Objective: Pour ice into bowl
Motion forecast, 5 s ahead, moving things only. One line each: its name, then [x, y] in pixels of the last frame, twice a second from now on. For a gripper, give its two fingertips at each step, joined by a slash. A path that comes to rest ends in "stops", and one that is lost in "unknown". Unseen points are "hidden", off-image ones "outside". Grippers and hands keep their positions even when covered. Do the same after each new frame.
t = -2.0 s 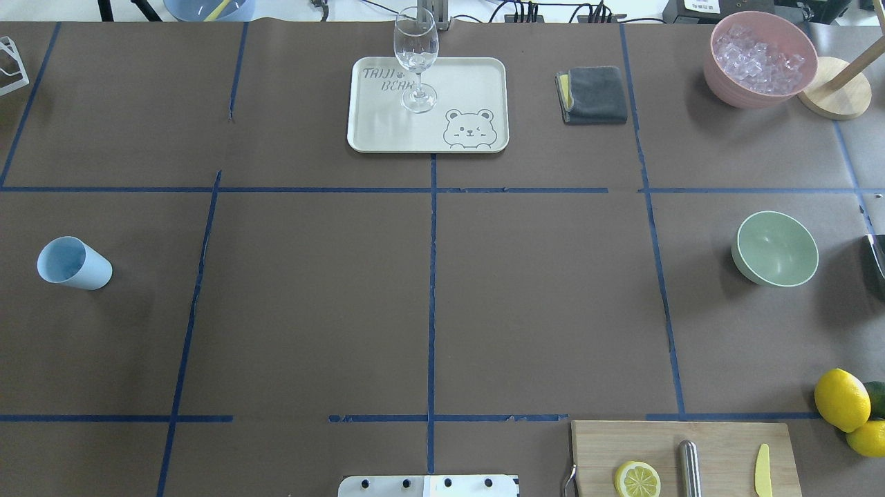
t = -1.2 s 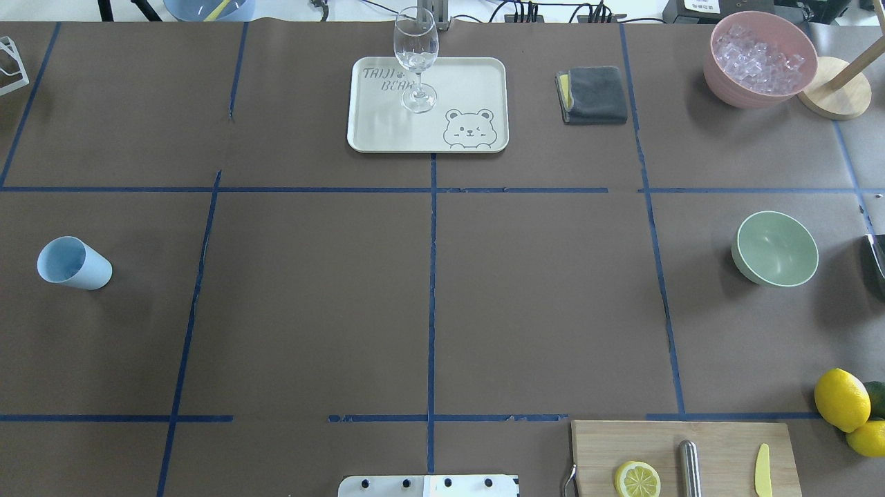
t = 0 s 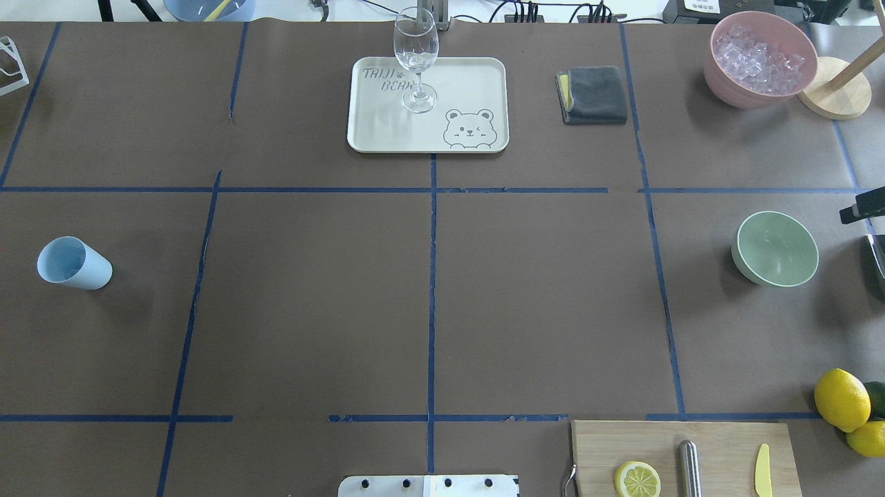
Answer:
green bowl: [774, 250] [774, 250] [774, 250] [772, 251] [765, 254] [737, 228] [685, 197] [580, 181] [554, 182] [538, 187] [532, 192]
robot's left gripper: outside outside outside outside outside outside/[5, 199] outside/[30, 241] [10, 277]/[65, 278] [31, 286]/[84, 286] [44, 271]/[98, 269] [52, 263]/[105, 261]
robot's right gripper: [840, 221]/outside [800, 247]/[842, 250] [784, 253]/[824, 257] [792, 257]/[801, 258] [787, 259]/[789, 259] [758, 239]/[760, 239] [692, 198]/[694, 199] [603, 198]/[605, 199] [582, 196]/[584, 198] [571, 208]/[573, 209] [567, 212]/[569, 213]

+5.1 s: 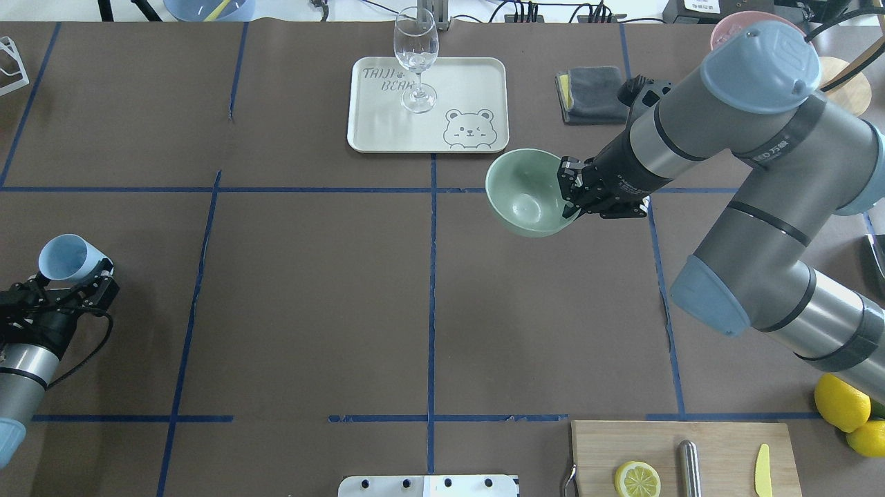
light blue cup: [75, 260] [81, 258] [75, 248] [65, 225] [54, 198] [60, 183] [76, 180] [145, 194] [205, 212] [243, 232] [277, 250]
green bowl: [531, 193] [531, 193] [530, 195] [500, 215] [404, 248] [341, 264] [329, 267] stops
clear ice cubes: hidden hidden hidden hidden hidden hidden [82, 186] [146, 201] [188, 210] hidden hidden
robot's left gripper: [55, 263]/[108, 260] [74, 263]/[126, 260] [75, 252]/[112, 250] [57, 218]/[98, 218] [45, 195]/[88, 198] [50, 182]/[95, 190] [64, 177]/[110, 190] [123, 184]/[167, 201] [191, 210]/[229, 231] [249, 232]/[275, 256] [251, 230]/[264, 256]
robot's right gripper: [566, 213]/[569, 214] [566, 213]/[568, 214] [565, 214]/[568, 215] [517, 246]/[520, 247] [420, 272]/[423, 272] [368, 272]/[371, 273] [342, 266]/[367, 272] [378, 229]/[433, 243] [464, 221]/[519, 233] [486, 229]/[540, 239] [485, 233]/[539, 242]

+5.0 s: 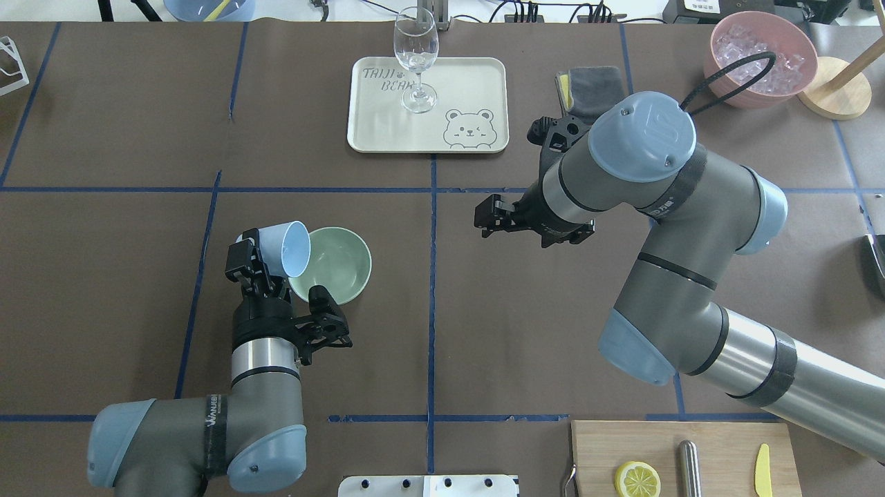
light blue cup: [278, 250] [270, 249] [266, 248] [275, 245] [274, 241] [266, 233] [210, 239] [139, 258] [111, 260] [100, 257] [70, 257]
robot's left gripper: [252, 230]/[266, 257] [255, 227]/[256, 254] [258, 226]/[250, 252] [272, 224]/[258, 250] [268, 219]/[260, 246] [253, 209]/[259, 238] [186, 215]/[208, 243] [119, 233]/[148, 259] [88, 235]/[124, 261] [83, 245]/[125, 265] [55, 254]/[96, 264]
robot's right gripper: [485, 233]/[540, 242] [485, 233]/[539, 242] [484, 232]/[538, 242] [484, 231]/[538, 241] [481, 231]/[536, 241] [480, 231]/[534, 241] [477, 234]/[532, 244] [472, 240]/[527, 249] [469, 242]/[524, 250] [468, 242]/[523, 251] [439, 245]/[494, 255]

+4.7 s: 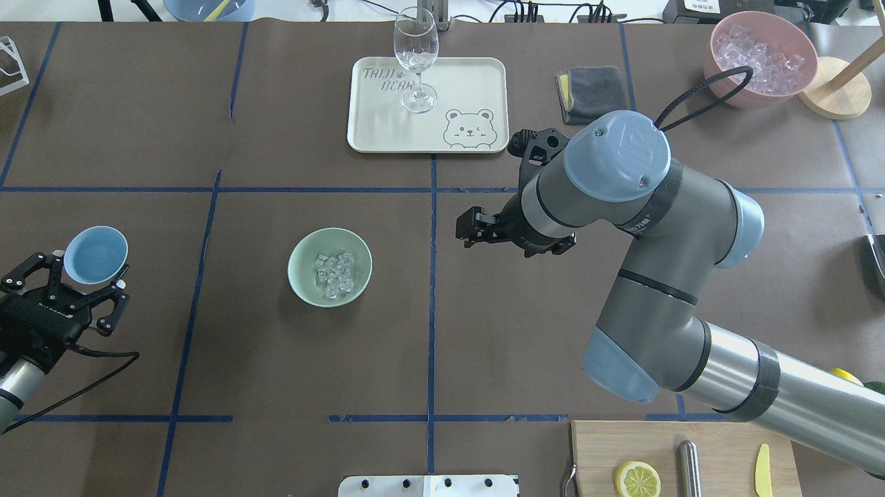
light blue cup: [95, 257] [57, 257] [39, 250] [30, 244] [30, 240] [31, 241] [35, 241] [45, 238] [49, 239] [52, 241] [57, 245]
green bowl: [329, 266] [329, 266] [329, 266] [329, 266] [329, 266] [323, 264] [312, 253] [342, 219] [384, 209] [406, 207] [413, 207]
clear ice cubes: [335, 273] [335, 273] [335, 273] [335, 273] [335, 273] [329, 272] [316, 264] [343, 234] [383, 224] [403, 221] [410, 222]
robot's left gripper: [80, 249]/[122, 266] [39, 251]/[80, 260] [28, 247]/[68, 251] [29, 242]/[69, 246] [29, 242]/[69, 245] [29, 242]/[68, 245] [34, 244]/[72, 246] [45, 240]/[83, 240] [49, 241]/[87, 241] [51, 243]/[90, 244] [42, 247]/[95, 248]
robot's right gripper: [466, 243]/[521, 252] [421, 247]/[476, 256] [376, 256]/[431, 264] [347, 265]/[400, 271] [351, 269]/[397, 274] [365, 273]/[370, 273] [351, 260]/[354, 261] [383, 227]/[385, 228] [435, 217]/[437, 218] [450, 215]/[452, 215] [456, 215]/[459, 215]

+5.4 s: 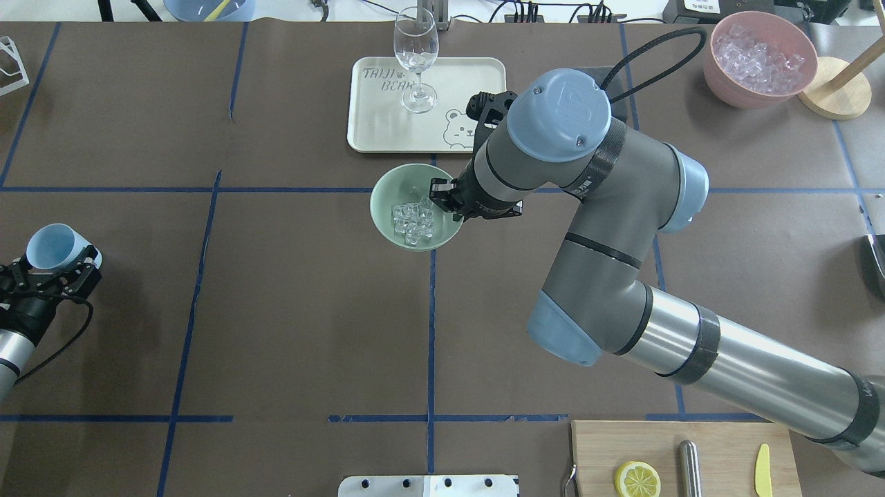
green bowl: [416, 207] [439, 215] [483, 230] [573, 247] [665, 263] [753, 279] [773, 277] stops
clear ice cubes: [413, 222] [435, 231] [477, 244] [564, 258] [654, 273] [740, 287] [758, 284] stops
robot's left gripper: [40, 245]/[93, 246] [17, 236]/[73, 240] outside/[48, 200] outside/[52, 153] outside/[47, 108] outside/[40, 86] outside/[39, 92] outside/[18, 98] outside outside outside
robot's right gripper: [458, 215]/[460, 216] [478, 224]/[481, 224] [518, 235]/[520, 236] [605, 255]/[607, 255] [717, 267]/[719, 267] [777, 275]/[779, 275] [804, 271]/[807, 271] [819, 259]/[860, 256] outside outside outside

